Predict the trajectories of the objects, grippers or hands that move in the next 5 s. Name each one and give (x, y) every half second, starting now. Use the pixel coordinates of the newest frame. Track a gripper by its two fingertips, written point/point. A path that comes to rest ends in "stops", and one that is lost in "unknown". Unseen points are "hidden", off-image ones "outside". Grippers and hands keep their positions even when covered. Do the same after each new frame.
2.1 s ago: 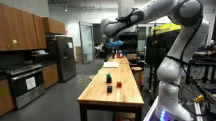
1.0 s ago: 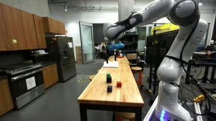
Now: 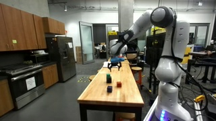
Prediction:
green cube: (108, 76) (108, 76) (108, 76) (108, 76) (108, 76) (108, 76) (107, 76) (103, 78) (102, 82) (101, 84) (100, 87)
gripper: (118, 71)/(111, 72) (118, 72)/(111, 73) (115, 71)/(109, 72) (114, 72)/(108, 73) (112, 73)/(106, 74) (111, 75)/(107, 76) (109, 76)/(105, 76) (105, 77)/(102, 79) (104, 81)/(101, 82) (103, 84)/(99, 85) (104, 83)/(97, 85)

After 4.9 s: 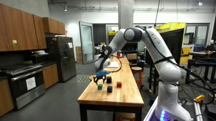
gripper: (103, 83)/(98, 85) (106, 84)/(99, 85) (110, 85)/(103, 87) (114, 83)/(109, 86) (112, 82)/(109, 86) (112, 84)/(110, 88) (112, 85)/(110, 89) (111, 86)/(110, 90) (111, 87)/(110, 89) (112, 86)/(110, 89) (112, 85)/(109, 87)

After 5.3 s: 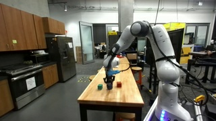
gripper: (112, 85)/(108, 86) (112, 83)/(108, 84) (112, 84)/(107, 84) (111, 84)/(107, 84) (111, 85)/(107, 84) (112, 85)/(108, 84) (113, 84)/(109, 84) (115, 83)/(109, 84) (116, 80)/(109, 81) (115, 77)/(108, 77) (114, 75)/(107, 75)

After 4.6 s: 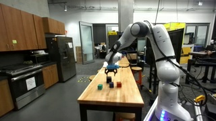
black cube: (109, 80) (109, 80) (109, 80) (109, 80) (109, 80) (109, 80) (108, 80) (110, 79) (112, 78) (113, 78) (114, 79)
gripper: (114, 76)/(108, 76) (114, 75)/(107, 75) (113, 75)/(107, 76) (113, 76)/(106, 77) (112, 78)/(106, 79) (112, 79)/(107, 79) (111, 79)/(106, 80) (112, 78)/(107, 78) (115, 77)/(110, 78) (116, 77)/(110, 78) (117, 78)/(111, 79)

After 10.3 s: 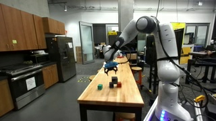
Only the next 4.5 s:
gripper: (116, 74)/(108, 76) (107, 78)/(100, 79) (102, 81)/(95, 83) (101, 83)/(94, 84) (102, 85)/(95, 86) (102, 85)/(96, 86) (102, 86)/(95, 86) (104, 86)/(97, 87) (104, 87)/(97, 88) (103, 88)/(99, 88)

